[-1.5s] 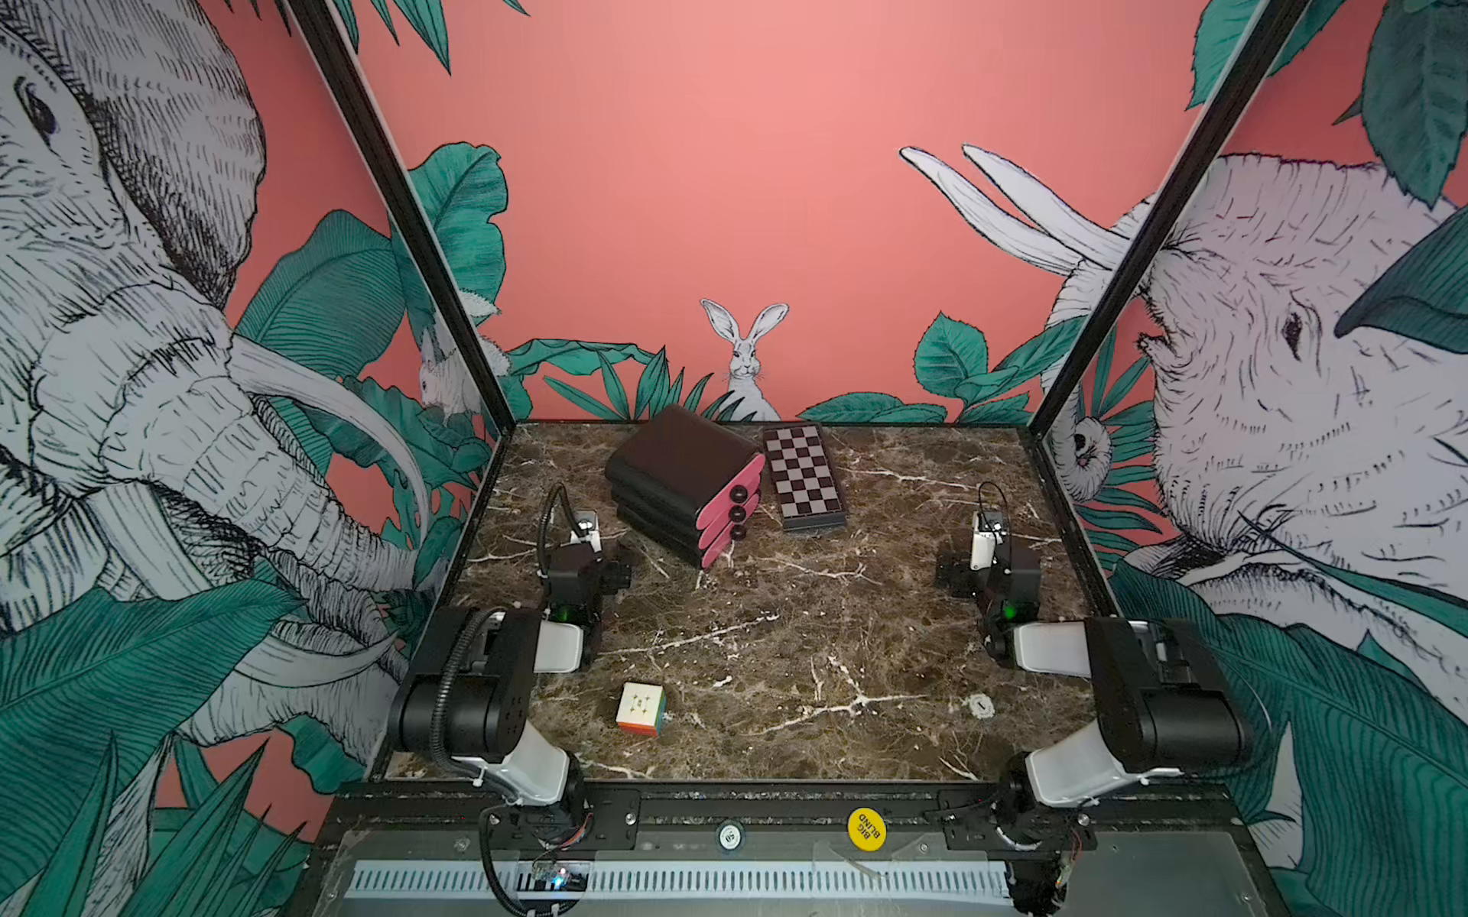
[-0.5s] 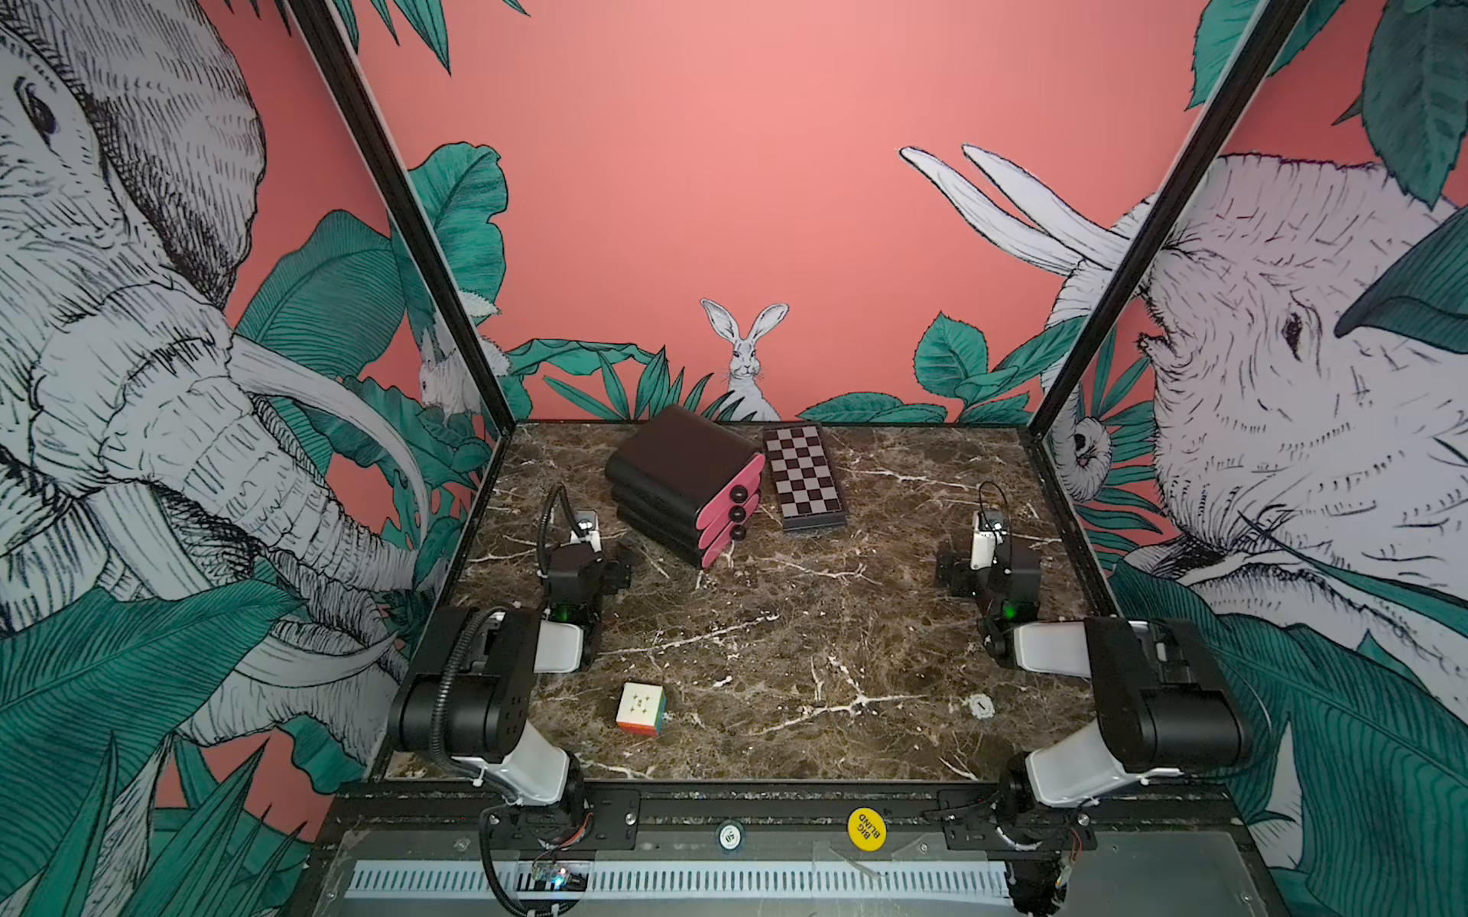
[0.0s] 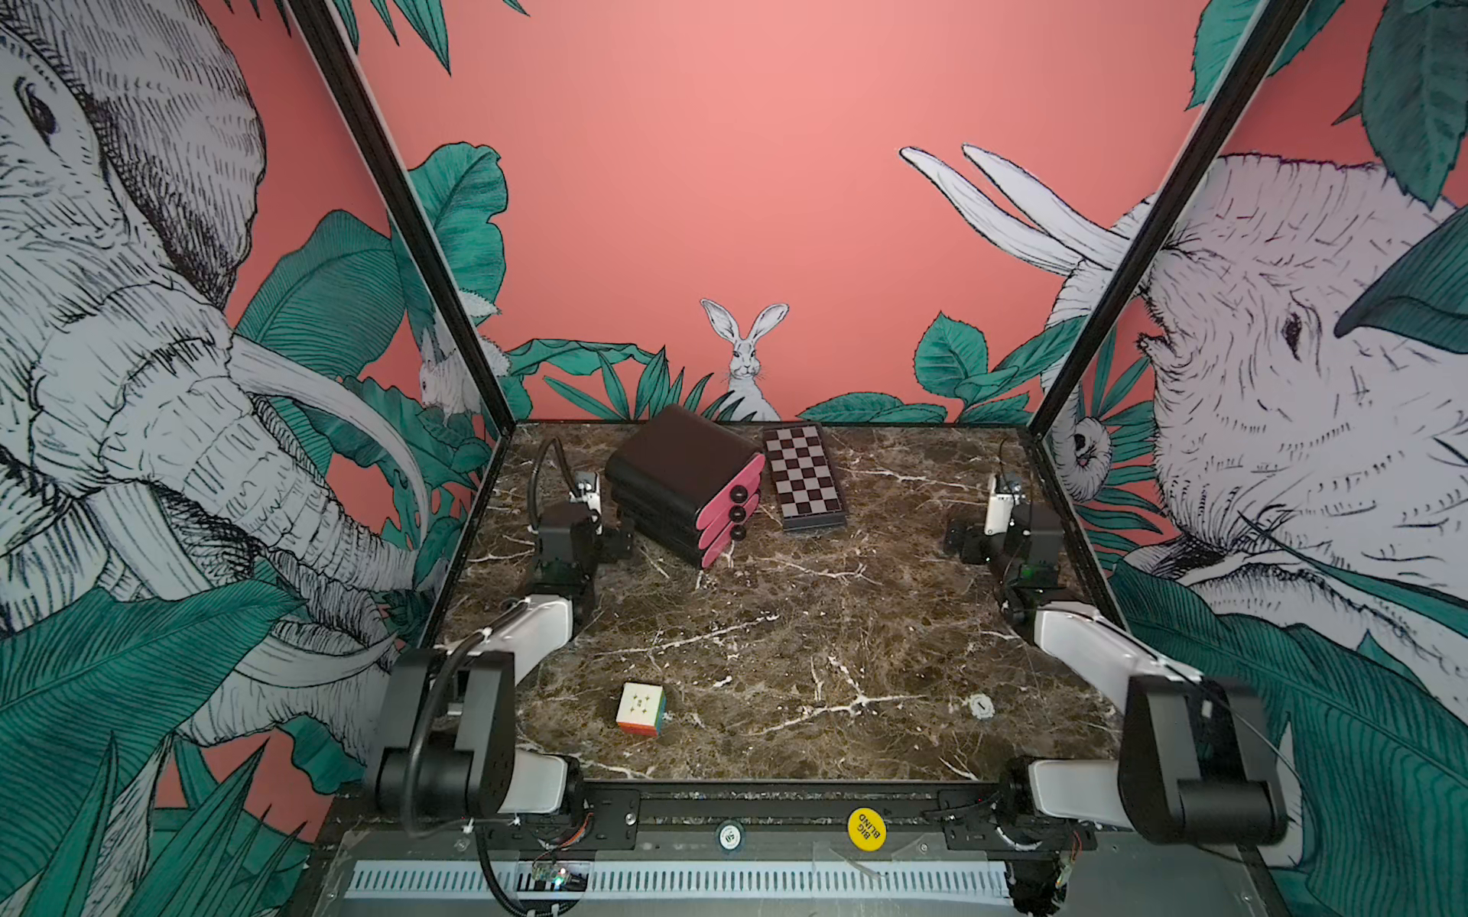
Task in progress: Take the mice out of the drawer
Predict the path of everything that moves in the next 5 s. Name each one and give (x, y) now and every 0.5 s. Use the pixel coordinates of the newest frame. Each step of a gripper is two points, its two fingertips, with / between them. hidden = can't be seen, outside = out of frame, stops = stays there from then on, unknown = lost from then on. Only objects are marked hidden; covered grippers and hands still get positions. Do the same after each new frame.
black drawer cabinet: (684, 486) (684, 486) (684, 486) (693, 493) (723, 515) (753, 537) (765, 547) (755, 548) (738, 556) stops
pink drawer: (690, 465) (690, 465) (690, 465) (700, 472) (730, 493) (760, 514) (772, 524) (760, 525) (742, 534) stops
left gripper: (628, 534)/(624, 550) (645, 480)/(641, 499) (661, 426)/(658, 447) (682, 405)/(679, 428) (710, 450)/(705, 473) (739, 495)/(732, 517) (732, 510)/(730, 535) (734, 533)/(732, 556) (723, 536)/(721, 561) (712, 539)/(709, 566) (742, 496)/(738, 527)
right gripper: (947, 532)/(950, 550) (918, 505)/(915, 524) (889, 479)/(881, 497) (862, 463)/(851, 482) (840, 468)/(830, 489) (818, 474)/(809, 497) (819, 494)/(814, 517) (785, 499)/(784, 522) (767, 515)/(767, 540) (777, 518)/(777, 543) (844, 496)/(842, 520)

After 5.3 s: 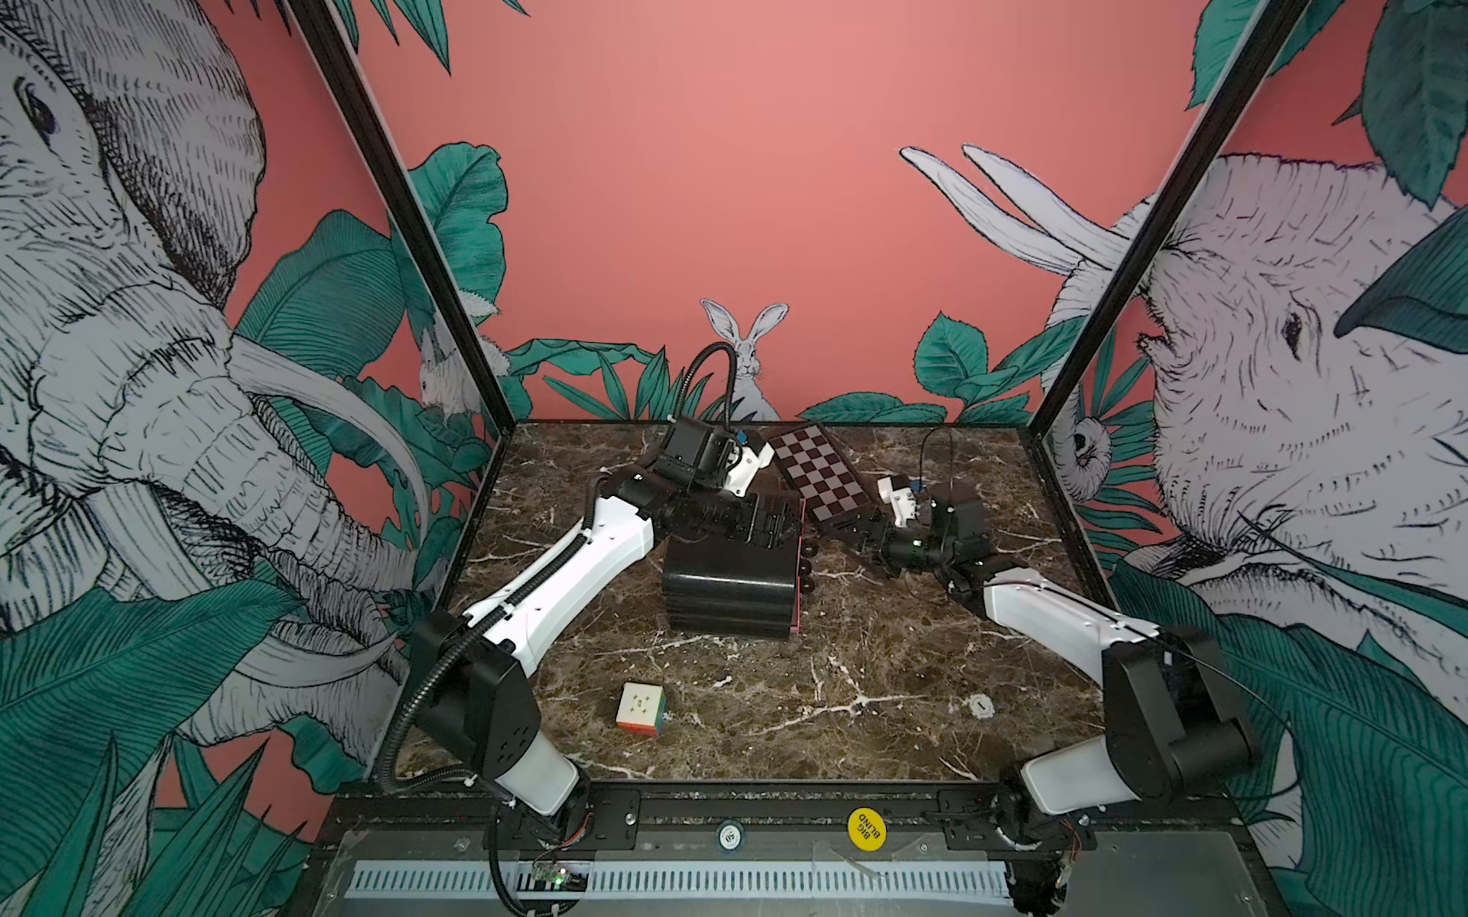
black drawer cabinet: (734, 559) (734, 559) (734, 559) (718, 561) (702, 562) stops
pink drawer: (739, 536) (739, 536) (739, 536) (724, 538) (710, 539) (742, 541) (778, 545) (796, 547) stops
black computer mouse: hidden hidden hidden hidden hidden (768, 559) (781, 563) (799, 567) (811, 569) stops
black computer mouse: hidden hidden hidden hidden hidden (771, 523) (782, 525) (795, 528) stops
left gripper: (798, 507)/(791, 536) (798, 507)/(791, 536) (791, 507)/(784, 535) (782, 503)/(775, 531) (771, 501)/(765, 528) (767, 502)/(761, 530) (768, 499)/(764, 527) (770, 495)/(765, 523) (772, 493)/(767, 520) (767, 497)/(763, 525) (760, 504)/(754, 534)
right gripper: (826, 520)/(833, 536) (814, 530)/(819, 546) (809, 535)/(813, 549) (792, 541)/(797, 554) (779, 546)/(784, 557) (807, 544)/(810, 556) (840, 546)/(842, 558) (857, 547)/(860, 559) (885, 527)/(892, 547) (892, 513)/(902, 538) (841, 521)/(855, 548)

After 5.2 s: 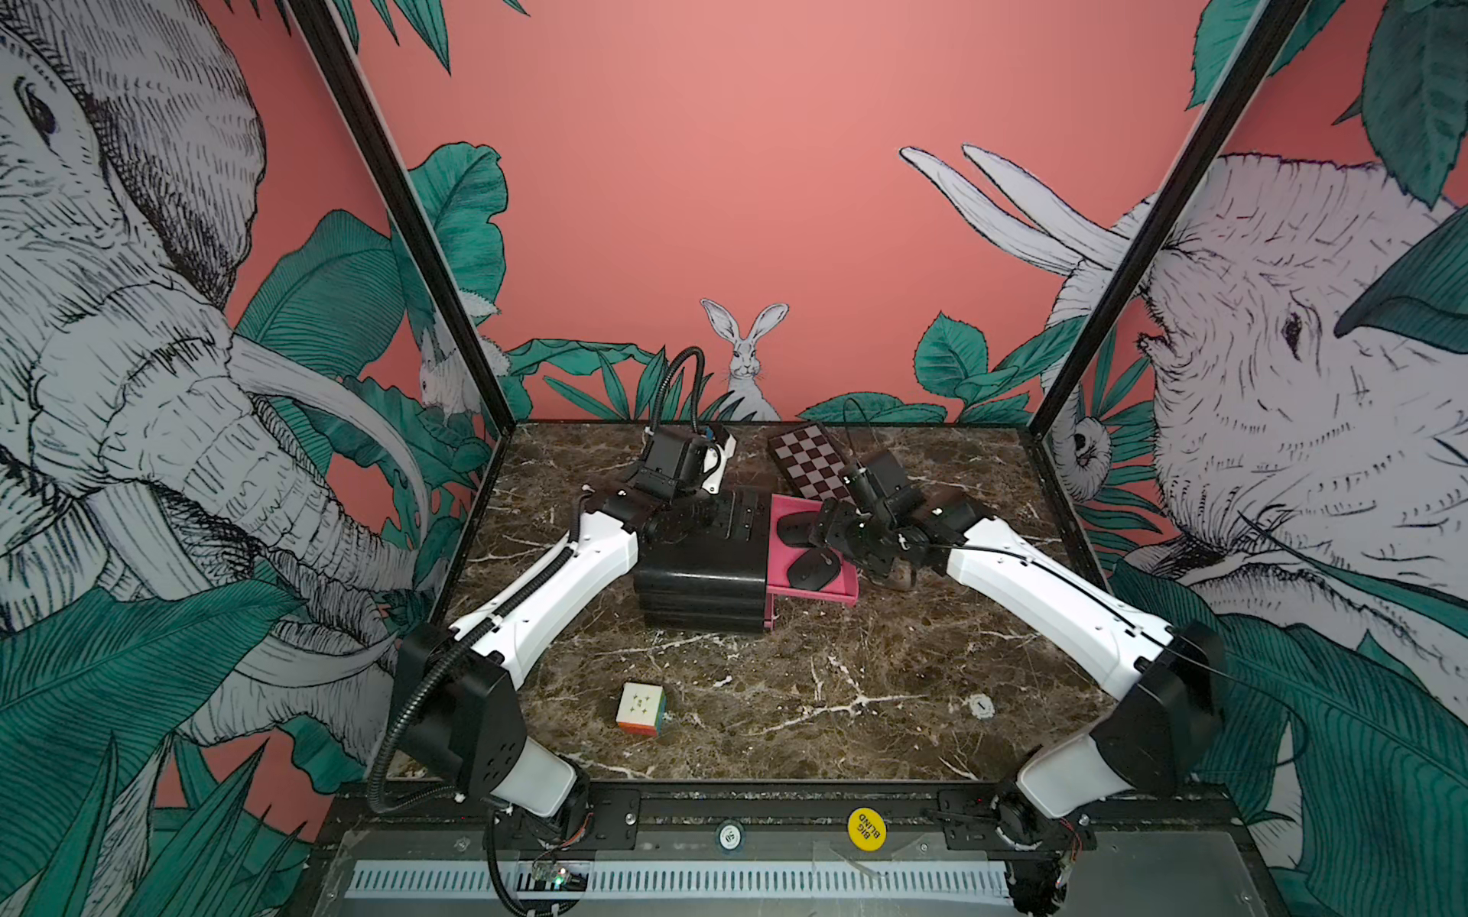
black computer mouse: (812, 569) (812, 569) (812, 569) (812, 569) (805, 559) (867, 518) (943, 543) (966, 543) (973, 552) stops
right gripper: (814, 525)/(830, 552) (801, 541)/(835, 575) (791, 550)/(830, 587) (791, 557)/(828, 580) (791, 555)/(823, 571) (853, 509)/(883, 527) (922, 539)/(961, 543) (947, 541)/(986, 543) (952, 550)/(993, 552) (952, 546)/(997, 549) (932, 489)/(968, 509)

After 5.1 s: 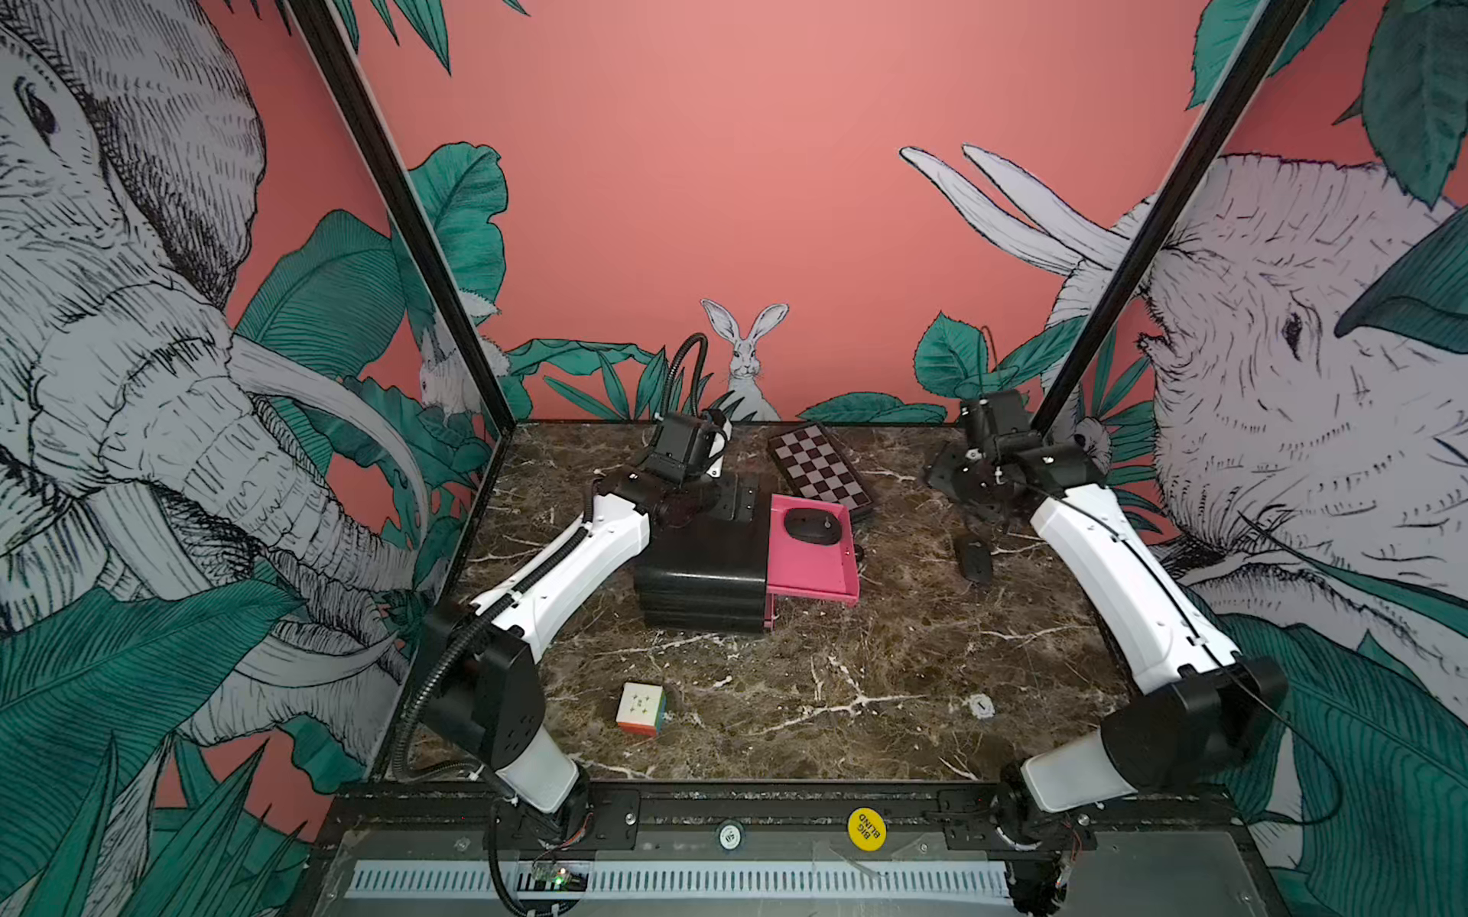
right gripper: (927, 475)/(961, 500) (826, 496)/(860, 524) (792, 505)/(831, 533) (785, 514)/(827, 539) (781, 514)/(824, 539) (776, 518)/(824, 538) (771, 525)/(824, 538) (771, 511)/(817, 540) stops

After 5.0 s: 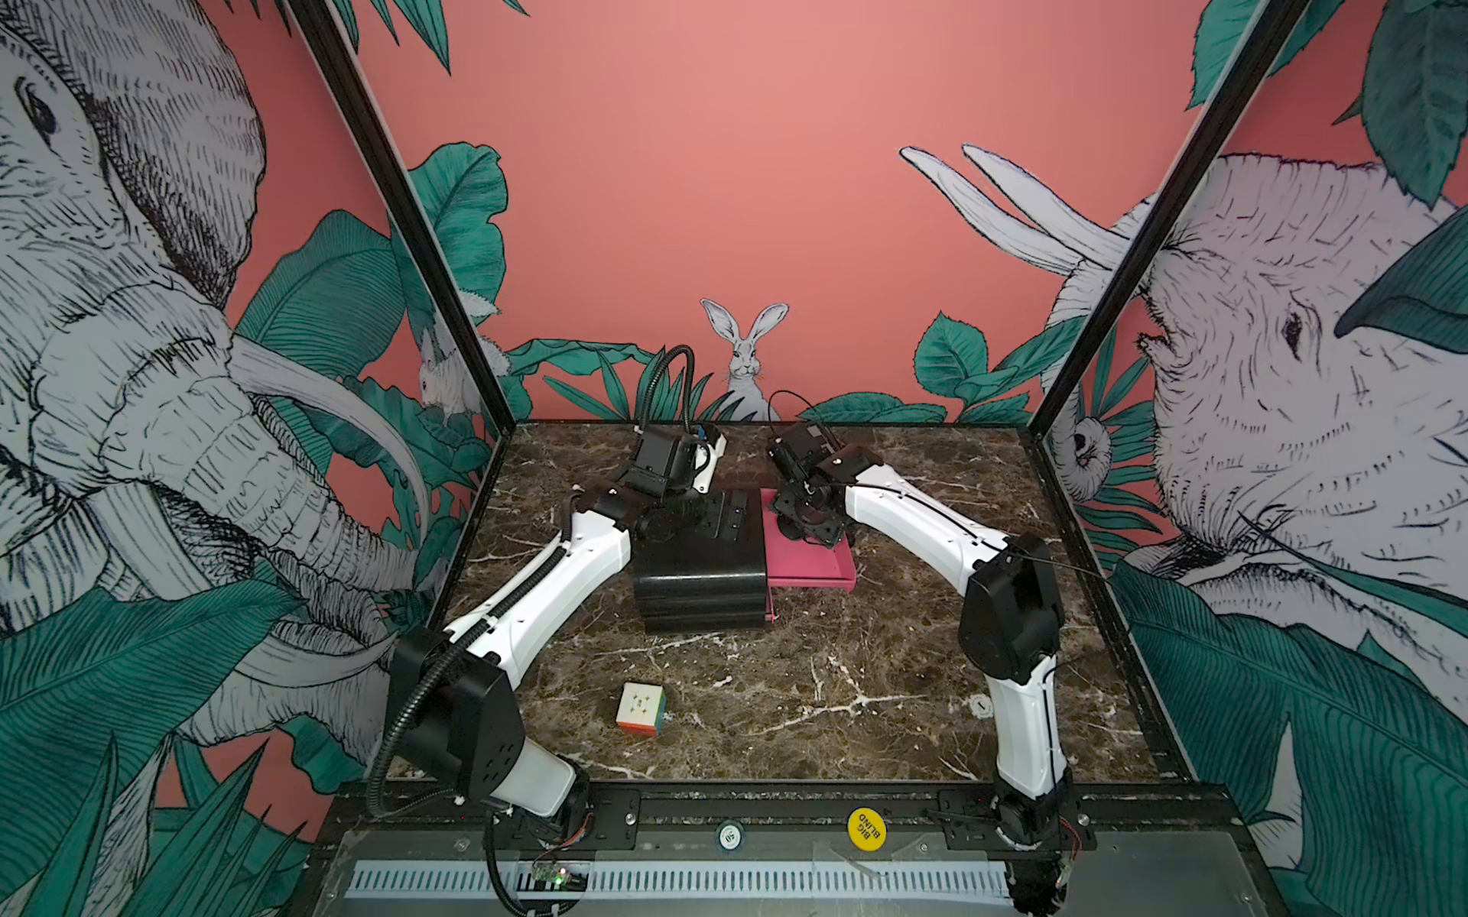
black computer mouse: (798, 525) (798, 527) (797, 527) (796, 527) (809, 519) (842, 497) (915, 519) (930, 539) (930, 553) stops
left gripper: (741, 504)/(734, 539) (741, 504)/(734, 539) (741, 504)/(734, 539) (743, 503)/(736, 537) (745, 499)/(739, 534) (743, 498)/(739, 532) (743, 496)/(739, 530) (742, 491)/(737, 524) (740, 484)/(736, 516) stops
right gripper: (775, 511)/(819, 534) (780, 522)/(819, 538) (779, 518)/(818, 533) (778, 514)/(817, 527) (791, 508)/(829, 520) (826, 488)/(861, 501) (897, 509)/(933, 518) (911, 531)/(950, 535) (910, 546)/(951, 548) (911, 544)/(956, 549) (910, 521)/(946, 532)

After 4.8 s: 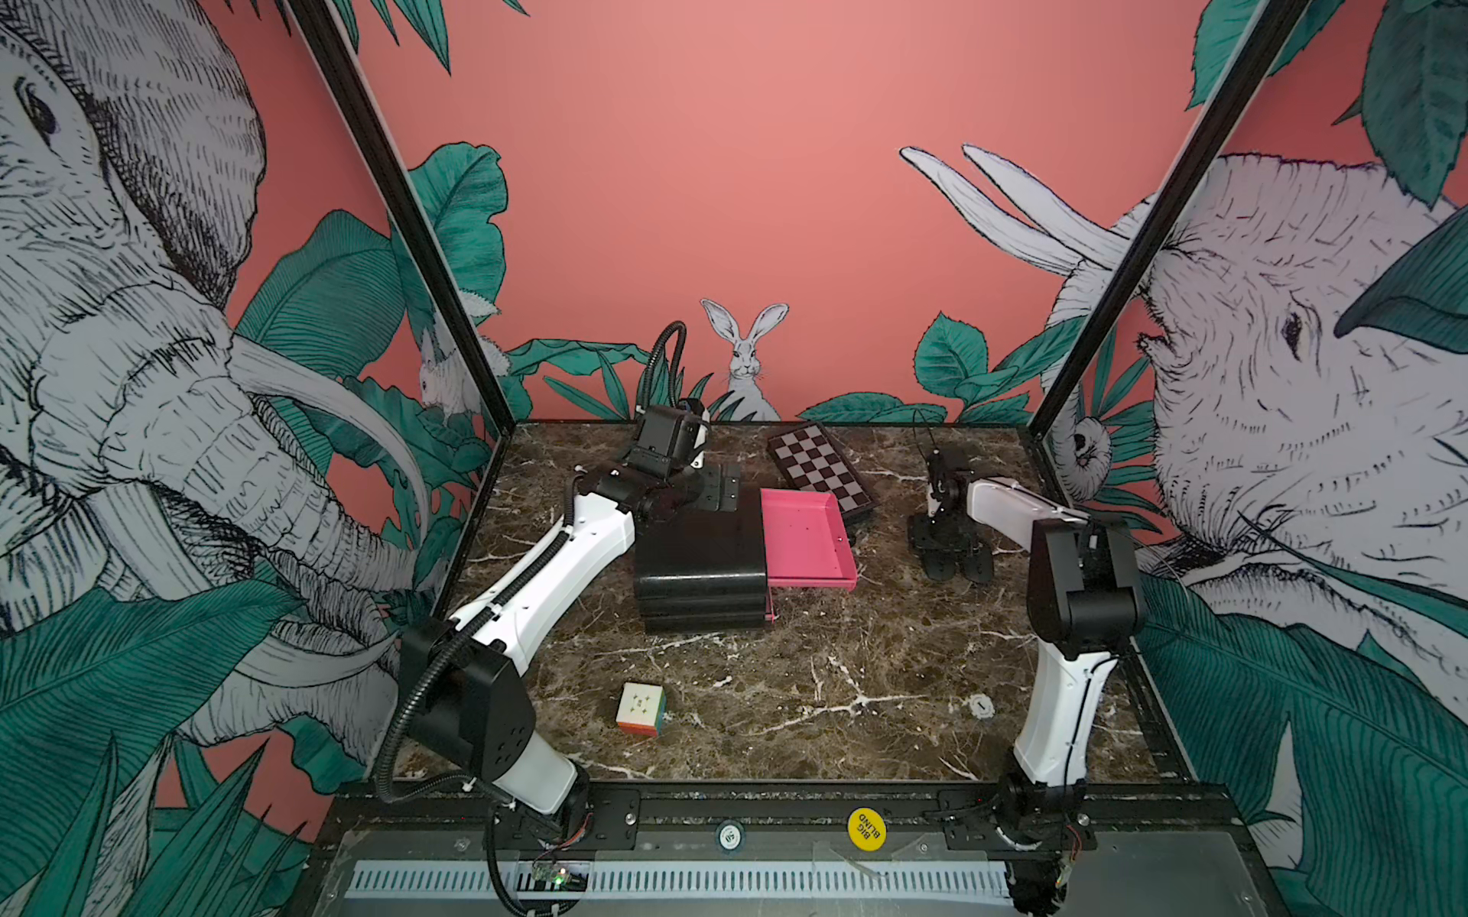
pink drawer: (798, 539) (798, 539) (798, 539) (785, 538) (772, 537) (750, 535) (722, 534) stops
left gripper: (739, 477)/(736, 509) (736, 475)/(734, 509) (656, 477)/(654, 514) (668, 486)/(666, 519) (681, 495)/(678, 525) (692, 502)/(689, 530) (696, 502)/(694, 530) (681, 462)/(679, 487) (701, 460)/(698, 485) (731, 471)/(727, 496) (762, 481)/(757, 507)
right gripper: (908, 541)/(959, 548) (913, 491)/(927, 509) (869, 516)/(874, 536) (853, 518)/(856, 541) (837, 521)/(838, 546) (812, 524)/(813, 551) (789, 534)/(790, 563) (825, 520)/(823, 550) (828, 522)/(826, 552) (819, 529)/(818, 560) (810, 536)/(810, 569)

